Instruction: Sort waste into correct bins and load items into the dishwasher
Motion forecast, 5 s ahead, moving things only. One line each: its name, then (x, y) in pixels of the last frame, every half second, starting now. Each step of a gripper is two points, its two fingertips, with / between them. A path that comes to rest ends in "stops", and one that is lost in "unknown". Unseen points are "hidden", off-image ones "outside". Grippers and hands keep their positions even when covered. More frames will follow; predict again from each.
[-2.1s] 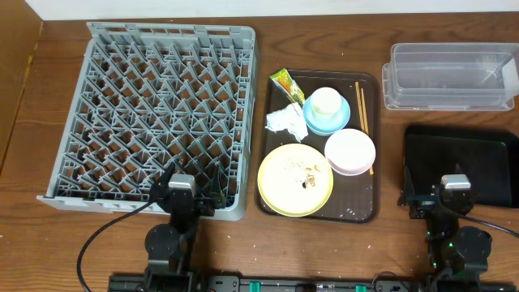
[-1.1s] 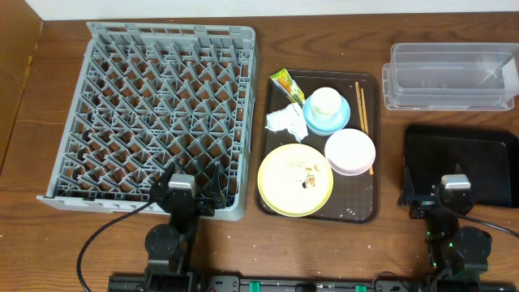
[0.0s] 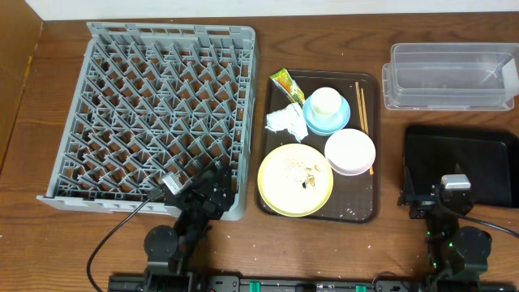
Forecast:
left gripper: (211, 165)/(230, 172) (235, 158)/(245, 173) (260, 151)/(260, 173) (264, 151)/(262, 179) (167, 157)/(182, 184) (136, 151)/(153, 173) (127, 140)/(141, 157) (123, 136)/(136, 151) stops
right gripper: (406, 167)/(458, 165) (406, 167)/(458, 165) (406, 167)/(458, 165) (406, 167)/(458, 165) (406, 167)/(458, 165) (401, 158)/(445, 148) (394, 146)/(430, 127) (329, 130)/(353, 134) (276, 136)/(298, 139) (272, 137)/(294, 129) (276, 128)/(296, 123)

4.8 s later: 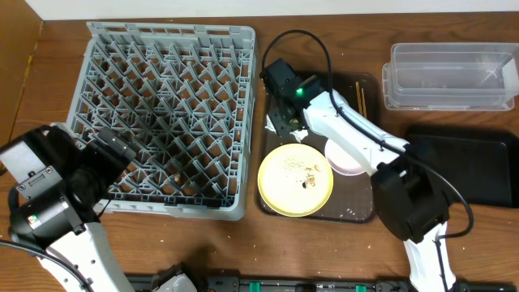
crumpled white napkin: (287, 121) (287, 121) (285, 123) (280, 114) (361, 57) (440, 68) (453, 76) stops
right gripper: (276, 130)/(297, 123) (276, 127)/(296, 122) (280, 130)/(290, 128) (281, 121)/(287, 119) (364, 64)/(368, 62) (434, 54)/(449, 66) (369, 56)/(385, 72) (279, 59)/(294, 75) (276, 86)/(297, 85) (283, 102)/(304, 99) (289, 106)/(310, 103)

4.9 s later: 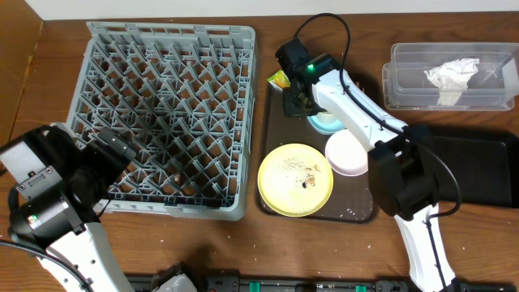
yellow-green snack wrapper: (286, 90) (288, 91) (288, 92) (292, 87) (313, 62) (398, 62) (451, 65) (441, 73) (435, 79) stops
white cup: (328, 104) (341, 100) (341, 99) (342, 98) (342, 98) (342, 98) (342, 98) (342, 98) (342, 98) (342, 98) hidden
light blue bowl: (330, 113) (342, 108) stops
right gripper: (288, 107)/(308, 105) (295, 102)/(318, 99) (291, 103)/(305, 100) (291, 96)/(298, 95) (308, 63)/(315, 62) (392, 60)/(397, 63) (430, 53)/(436, 59) (376, 35)/(385, 46) (320, 52)/(340, 62) (313, 97)/(349, 91) (319, 110)/(357, 103)

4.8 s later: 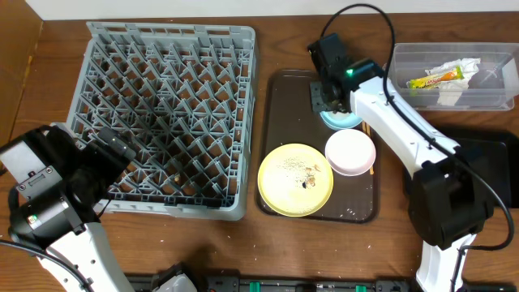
white cup: (342, 98) hidden hidden hidden hidden (189, 69) (148, 121) (147, 125) (148, 125) (154, 125) (162, 128)
right gripper: (319, 109)/(357, 101) (320, 111)/(356, 104) (322, 111)/(353, 106) (321, 103)/(349, 97) (278, 70)/(297, 66) (189, 72)/(195, 69) (145, 122)/(150, 119) (143, 125)/(149, 123) (145, 126)/(150, 124) (152, 132)/(157, 126) (167, 135)/(172, 125)

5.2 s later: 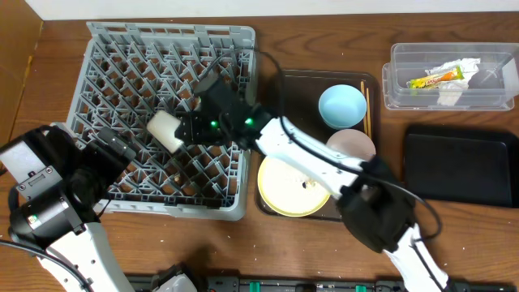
white cup: (166, 131) (178, 146) stops
light blue bowl: (342, 107) (342, 107) hidden (342, 107) (339, 109) (296, 75) (202, 50) (158, 91) (173, 93) (183, 92) (190, 89)
right gripper: (174, 135)/(180, 123) (179, 107)/(187, 114) (240, 92)/(248, 101) (286, 99)/(309, 99) (304, 107)/(319, 105) (274, 77)/(281, 77) (186, 52)/(192, 53) (145, 92)/(151, 91) (165, 85)/(172, 87) (179, 71)/(187, 78) (189, 52)/(198, 64)

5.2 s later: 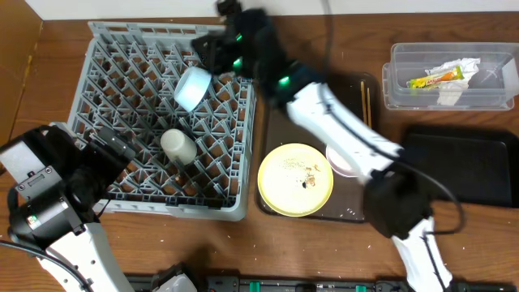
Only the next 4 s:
pink bowl: (351, 153) (351, 153) (351, 153) (351, 153) (351, 153) (351, 154) (351, 154) (299, 105) (246, 55)
right gripper: (193, 44)/(203, 58) (184, 86)/(191, 94) (219, 106)/(231, 110) (265, 121)/(284, 122) (311, 136)/(337, 135) (318, 144)/(335, 144) (324, 152)/(332, 152) (276, 105)/(283, 106) (227, 58)/(234, 59)

